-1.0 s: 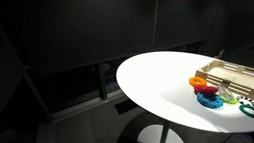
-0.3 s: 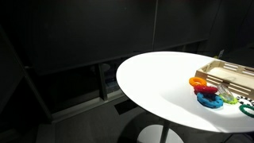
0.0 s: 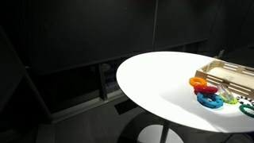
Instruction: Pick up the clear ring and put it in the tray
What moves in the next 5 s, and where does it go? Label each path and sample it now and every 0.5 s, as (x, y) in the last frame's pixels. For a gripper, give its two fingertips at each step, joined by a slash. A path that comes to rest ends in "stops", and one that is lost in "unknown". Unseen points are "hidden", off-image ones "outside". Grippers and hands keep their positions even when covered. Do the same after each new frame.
clear ring: (225, 93) (225, 93) (225, 93) (225, 93) (225, 93) (225, 93) (225, 93) (225, 93) (222, 91) (219, 90) (219, 79)
lime green ring: (228, 99) (228, 99) (228, 99) (228, 99) (228, 99) (228, 99) (228, 99) (228, 99) (224, 96) stops
gripper: outside outside/(251, 43) (244, 56)/(228, 58) (242, 60)/(225, 63) (244, 67)/(226, 69) (235, 75)/(216, 74) (228, 80)/(211, 79) (227, 87)/(210, 86) (221, 90)/(210, 89) (215, 89)/(210, 88) (216, 79)/(211, 78)

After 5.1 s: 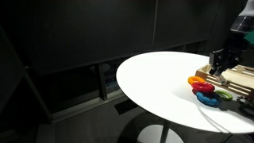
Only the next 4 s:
clear ring: (219, 77) (224, 66) (231, 66) (236, 69) (235, 74) (229, 78) stops
gripper: (216, 76)/(211, 75) (222, 64)/(216, 63) (229, 62)/(223, 60) (233, 69)/(227, 67) (232, 74)/(226, 73) (235, 76)/(219, 73) (243, 70)/(223, 69) outside/(240, 68) outside/(243, 55)

